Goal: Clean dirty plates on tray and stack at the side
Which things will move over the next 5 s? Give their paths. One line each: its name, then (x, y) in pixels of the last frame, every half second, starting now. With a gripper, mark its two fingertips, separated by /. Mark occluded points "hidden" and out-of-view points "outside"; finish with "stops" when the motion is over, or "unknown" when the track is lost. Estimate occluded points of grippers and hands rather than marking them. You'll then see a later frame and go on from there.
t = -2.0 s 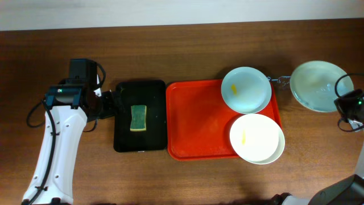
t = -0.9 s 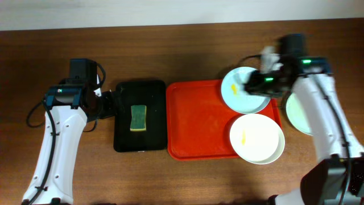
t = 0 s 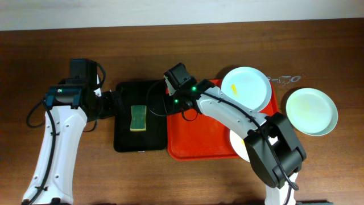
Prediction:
black tray: (140, 116) (140, 116) (140, 116) (140, 116) (139, 117) (136, 117) (133, 118) stops
green and yellow sponge: (138, 118) (138, 118) (138, 118) (137, 118) (136, 118) (133, 119) stops
robot's right gripper: (163, 108)/(168, 107) (164, 110)/(167, 109) (162, 111)/(166, 111) (162, 111)/(164, 111) (161, 111)/(164, 111) (157, 114)/(160, 114) (153, 115)/(159, 115) (185, 121)/(196, 120) (178, 116)/(203, 115) (171, 115)/(178, 115) (168, 117)/(174, 118)

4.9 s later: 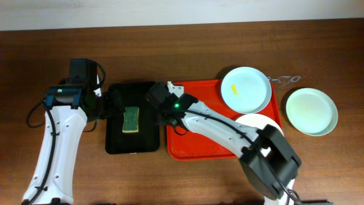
robot's right gripper: (167, 116)/(174, 116) (166, 121)/(172, 121) (167, 121)/(167, 121) (166, 124)/(169, 124) (166, 125)/(170, 125) (241, 106)/(248, 108) (286, 106)/(295, 110) (277, 111)/(287, 112) (271, 109)/(277, 108) (272, 109)/(278, 108) (274, 108)/(280, 107)

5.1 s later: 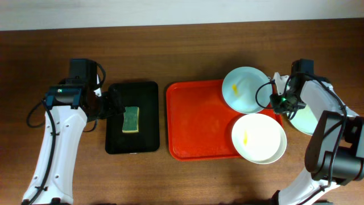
red tray: (225, 120) (225, 120) (225, 120) (225, 120) (222, 121) (219, 121) (217, 119) stops
light blue plate: (247, 90) (247, 90) (247, 90) (247, 90) (244, 91) (242, 92) (241, 91) (241, 90) stops
white plate: (259, 138) (259, 138) (259, 138) (259, 138) (257, 139) (255, 140) (250, 140) (249, 139) stops
robot's right gripper: (273, 109)/(279, 109) (275, 108)/(278, 108) (275, 108)/(277, 107) (276, 107)/(276, 107) (274, 107)/(274, 107) (271, 108)/(272, 108) (270, 109)/(270, 109) (269, 109)/(270, 109) (269, 106)/(269, 106) (267, 106)/(267, 106) (261, 103)/(274, 103)

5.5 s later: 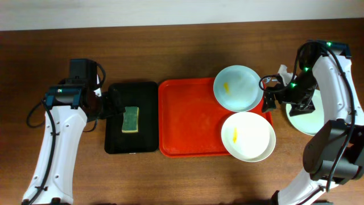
white plate: (248, 137) (248, 137) (248, 137) (248, 137) (240, 135) (228, 131) (206, 121) stops
robot's right gripper: (263, 112)/(289, 116) (272, 120)/(302, 127) (272, 134)/(289, 140) (273, 139)/(282, 142) (265, 141)/(267, 142) (253, 136)/(253, 136) (227, 123)/(227, 123) (232, 126)/(232, 126) (229, 126)/(233, 127) (222, 121)/(237, 124) (226, 126)/(231, 127)

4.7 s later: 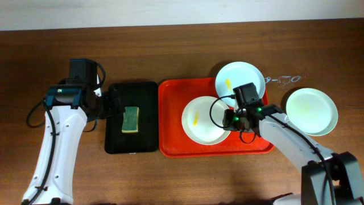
robot's left gripper: (89, 116)/(118, 106) (89, 116)/(118, 106) (88, 117)/(118, 107) (88, 117)/(118, 107) (88, 117)/(118, 107) (88, 117)/(118, 107) (89, 118)/(118, 108) (116, 110)/(143, 108) (124, 118)/(139, 118) (126, 121)/(137, 121) (133, 119)/(133, 119)
robot's right gripper: (224, 122)/(235, 124) (227, 127)/(229, 127) (226, 127)/(231, 128) (218, 124)/(238, 127) (227, 125)/(229, 125) (230, 126)/(232, 126) stops

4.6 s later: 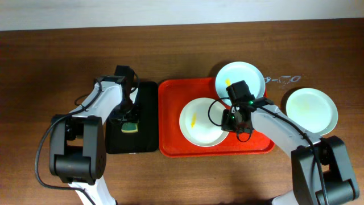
green and yellow sponge: (130, 120) (131, 112) (134, 106) (130, 99) (158, 107) (187, 116) (190, 119) (193, 121) (200, 117) (194, 117) (191, 120)
robot's left gripper: (127, 121)/(135, 121) (131, 112)/(131, 112) (134, 105)/(134, 105) (130, 97)/(130, 97) (183, 105)/(183, 105) (196, 118)/(196, 118) (189, 119)/(189, 119) (195, 120)/(195, 120) (207, 121)/(207, 121) (196, 116)/(196, 116) (193, 120)/(193, 120)

